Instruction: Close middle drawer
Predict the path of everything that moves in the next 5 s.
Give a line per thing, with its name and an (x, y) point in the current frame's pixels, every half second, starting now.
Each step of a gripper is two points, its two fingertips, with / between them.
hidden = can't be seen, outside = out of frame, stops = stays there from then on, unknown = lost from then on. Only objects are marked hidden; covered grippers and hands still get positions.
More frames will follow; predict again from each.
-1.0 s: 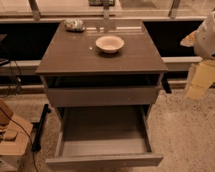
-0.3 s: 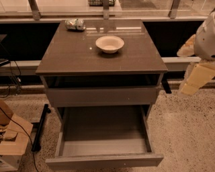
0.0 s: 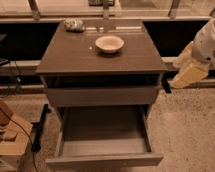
gray wooden drawer: (104, 138) (104, 138) (104, 138) (104, 138) (104, 138) (104, 138) (104, 138) (104, 138) (104, 138) (104, 136) (104, 127)
robot gripper: (173, 85)/(174, 64) (171, 88)/(170, 79) (164, 102)/(163, 96) (156, 121)/(154, 114) (149, 137)/(147, 131) (144, 147)/(143, 142) (141, 148)/(140, 143) (141, 155)/(140, 150) (142, 161)/(141, 157) (143, 164)/(141, 159) (139, 158)/(137, 154)

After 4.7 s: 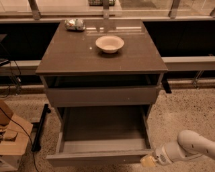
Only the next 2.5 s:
gray wooden drawer: (104, 136) (104, 123) (104, 117) (104, 115) stops
robot gripper: (143, 165)/(141, 160) (136, 155)/(135, 151) (133, 150)/(131, 147) (129, 147)/(127, 143) (123, 139)/(121, 135) (115, 135)/(119, 128)

